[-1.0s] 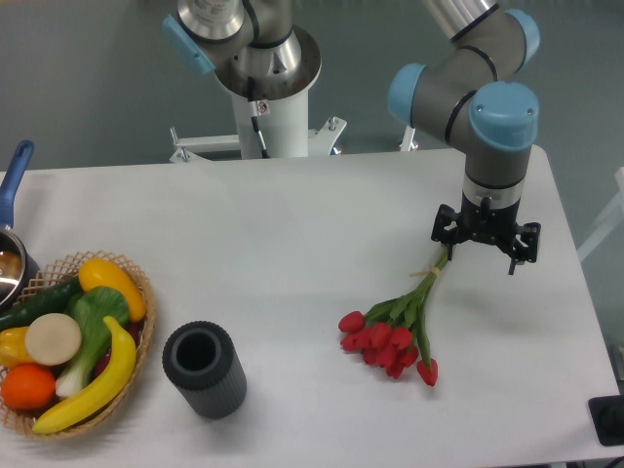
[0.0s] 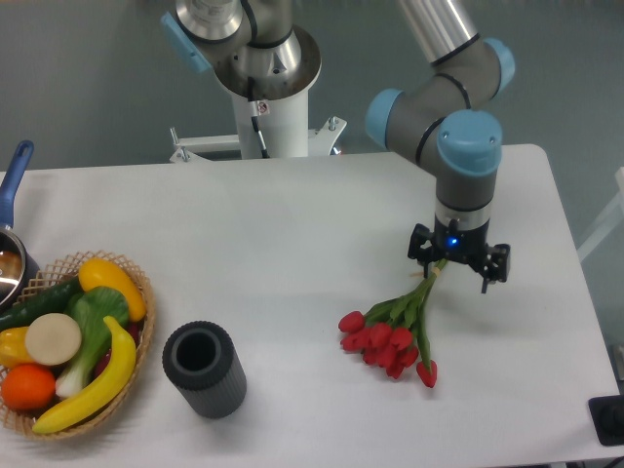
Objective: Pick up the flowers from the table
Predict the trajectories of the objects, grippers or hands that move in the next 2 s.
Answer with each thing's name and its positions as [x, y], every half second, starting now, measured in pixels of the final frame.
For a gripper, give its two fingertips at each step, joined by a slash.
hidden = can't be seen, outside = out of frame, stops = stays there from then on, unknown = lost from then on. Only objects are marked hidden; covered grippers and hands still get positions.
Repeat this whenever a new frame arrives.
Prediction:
bunch of red tulips: [399, 323] [397, 321] [396, 319] [395, 318] [426, 314]
robot gripper: [426, 278]/[484, 292] [415, 286]/[460, 298] [405, 294]/[436, 303] [394, 302]/[412, 308] [424, 295]/[441, 299]

